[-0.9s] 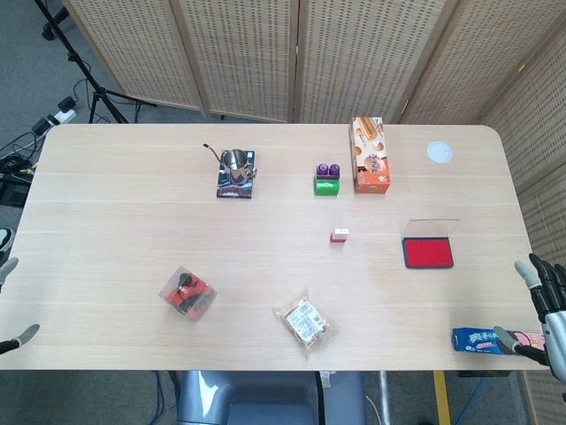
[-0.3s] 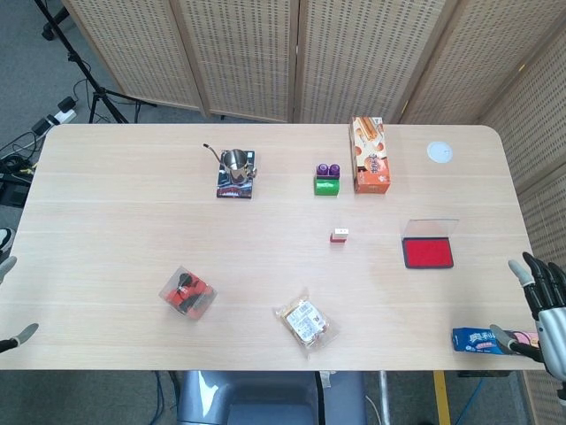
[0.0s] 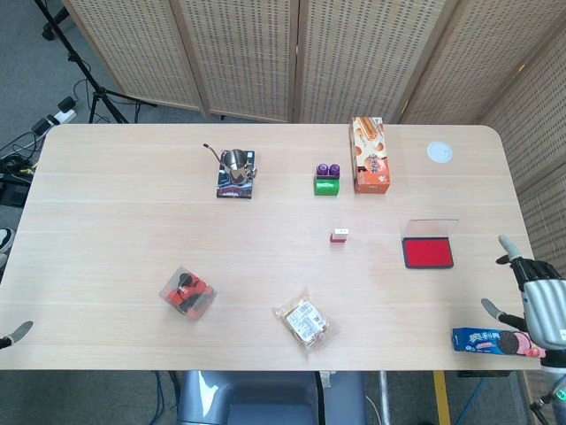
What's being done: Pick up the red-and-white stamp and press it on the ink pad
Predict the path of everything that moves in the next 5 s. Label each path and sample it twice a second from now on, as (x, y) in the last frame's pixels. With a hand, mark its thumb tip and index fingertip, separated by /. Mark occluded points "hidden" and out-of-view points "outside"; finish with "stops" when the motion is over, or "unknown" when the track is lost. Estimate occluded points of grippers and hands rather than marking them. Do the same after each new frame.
red-and-white stamp: (340, 236) (340, 236) (340, 236) (340, 236) (340, 236) (340, 236) (340, 236) (340, 236) (339, 233) (382, 233) (412, 240)
left robot hand: (32, 323)/(5, 256) (34, 310)/(9, 245) (35, 304)/(11, 239) (36, 299)/(13, 235) (40, 300)/(18, 236) (41, 301)/(19, 236) (41, 301)/(19, 236) (42, 302)/(21, 236) (43, 303)/(23, 237) (46, 305)/(27, 239) (49, 305)/(31, 239)
right robot hand: (484, 301)/(501, 237) (432, 253)/(424, 190) (370, 241)/(363, 207) (338, 232)/(337, 217) (335, 236)/(333, 220) (334, 236)/(333, 223) (336, 237)/(336, 227) (336, 237)/(337, 229) (337, 235)/(337, 227) (383, 235)/(382, 226) (412, 242)/(412, 233)

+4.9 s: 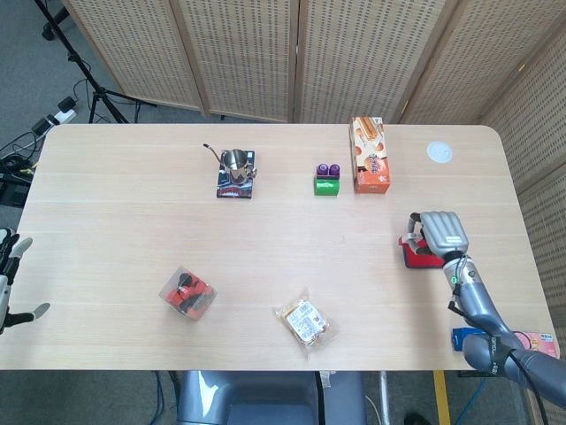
red-and-white stamp: (409, 239) (421, 244) (425, 246) (426, 248) (424, 247) (411, 247) (383, 258) (368, 262) (364, 263) stops
right robot hand: (410, 241)/(410, 232) (420, 246)/(421, 238) (424, 248)/(425, 241) (424, 250)/(425, 243) (423, 249)/(424, 242) (413, 249)/(414, 241) (385, 261)/(384, 254) (370, 265)/(368, 257) (367, 265)/(362, 255) (365, 266)/(358, 251) (366, 269)/(354, 243)

